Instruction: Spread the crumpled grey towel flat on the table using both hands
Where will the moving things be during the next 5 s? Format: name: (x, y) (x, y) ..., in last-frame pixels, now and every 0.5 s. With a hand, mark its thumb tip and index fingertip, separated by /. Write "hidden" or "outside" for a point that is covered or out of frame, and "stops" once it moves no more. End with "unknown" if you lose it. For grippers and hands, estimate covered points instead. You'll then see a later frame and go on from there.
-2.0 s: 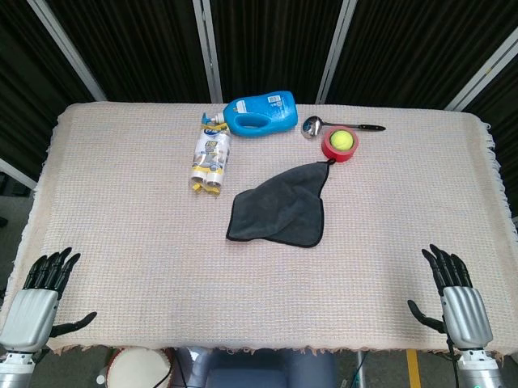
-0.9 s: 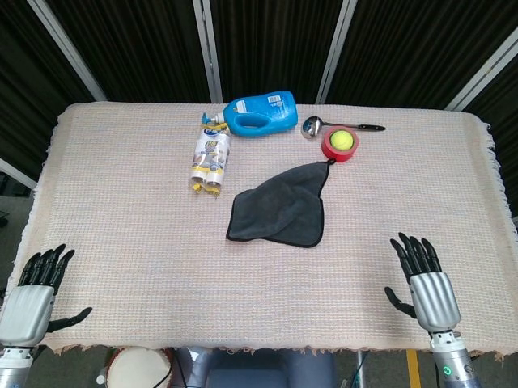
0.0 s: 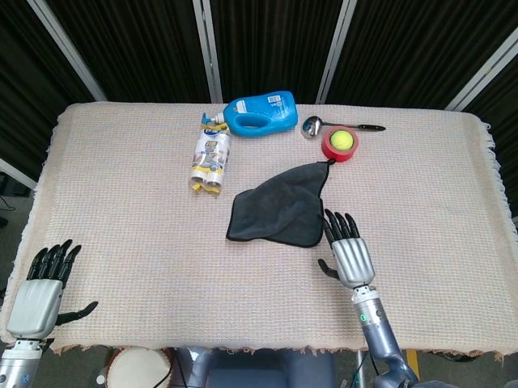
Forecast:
left hand: (98, 302)/(81, 245) (98, 300)/(80, 244) (98, 299)/(81, 243) (99, 299)/(82, 242) (98, 298)/(80, 242) (100, 299)/(83, 243) (100, 300)/(83, 244) (101, 300)/(84, 244) (102, 301)/(86, 244) (112, 298)/(97, 243) (134, 286)/(124, 236)
right hand: (319, 259)/(322, 217) (313, 254)/(312, 212) (309, 249)/(307, 209) (308, 245)/(308, 205) (313, 243)/(312, 204) (314, 243)/(314, 208) (314, 237)/(321, 204) (311, 235)/(316, 219) (308, 234)/(311, 221) (304, 224)/(305, 212) (302, 209)/(303, 199)

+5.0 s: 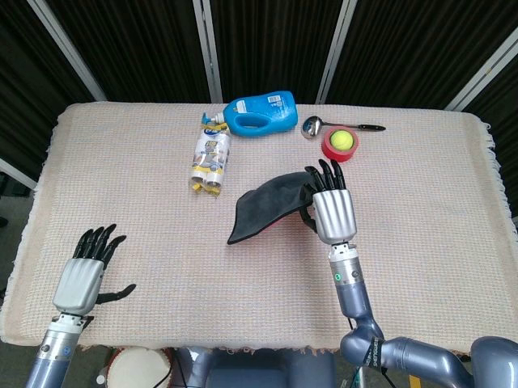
left hand: (135, 285)/(125, 236) (180, 253)/(173, 217) (202, 245)/(199, 211) (220, 249)/(215, 221) (234, 251)/(227, 227) (244, 254)/(236, 230) (242, 246)/(238, 230) (239, 239)/(234, 231) (232, 234)/(228, 226) (224, 217)/(219, 208) (220, 195)/(213, 188)
right hand: (302, 208)/(303, 198) (295, 205)/(295, 196) (293, 205)/(294, 196) (290, 207)/(291, 198) (289, 209)/(290, 199) (291, 209)/(291, 199) (294, 208)/(295, 199) (298, 209)/(299, 200) (301, 211)/(303, 203) (301, 213)/(303, 205) (306, 200)/(308, 192)

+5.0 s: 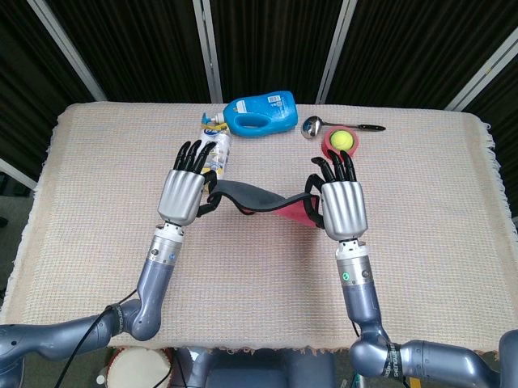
grey towel: (267, 202) (270, 200) (270, 192) (274, 177) (279, 165) (276, 191) (270, 207) (271, 219) (272, 225) (273, 230) (274, 233)
left hand: (220, 195)/(213, 188) (223, 183)/(216, 177) (231, 175)/(223, 168) (242, 164)/(233, 158) (253, 162)/(244, 157) (245, 201)/(239, 193) (231, 233)/(224, 226) (223, 253)/(217, 244) (223, 259)/(218, 252) (225, 265)/(219, 259) (228, 271)/(223, 264)
right hand: (306, 200)/(308, 192) (308, 183)/(310, 175) (308, 167)/(311, 160) (305, 146)/(308, 139) (303, 137)/(306, 129) (309, 179)/(311, 172) (316, 214)/(319, 206) (324, 239)/(325, 231) (328, 251)/(329, 243) (330, 262)/(332, 255) (331, 268)/(333, 259)

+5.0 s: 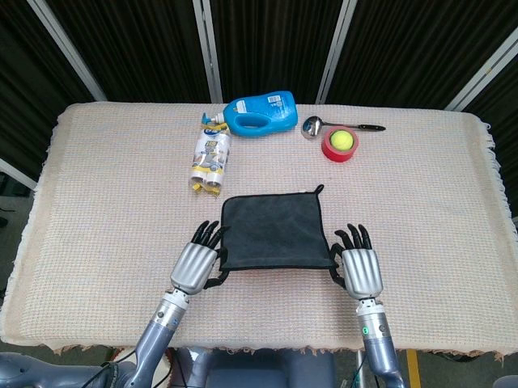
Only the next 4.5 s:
grey towel: (274, 233) (276, 240) (278, 246) (278, 246) (278, 246) (277, 246) (277, 249) stops
left hand: (228, 271)/(223, 264) (231, 281)/(236, 245) (227, 297)/(235, 246) (223, 296)/(237, 255) (223, 302)/(247, 277) (228, 313)/(251, 292) (224, 318)/(247, 295) (225, 319)/(247, 286) (207, 306)/(218, 257) (144, 301)/(134, 243)
right hand: (331, 268)/(333, 259) (333, 275)/(330, 230) (341, 276)/(336, 238) (349, 275)/(345, 236) (349, 269)/(346, 230) (349, 268)/(347, 229) (347, 269)/(345, 230) (344, 270)/(341, 230) (352, 271)/(352, 230) (380, 284)/(385, 242)

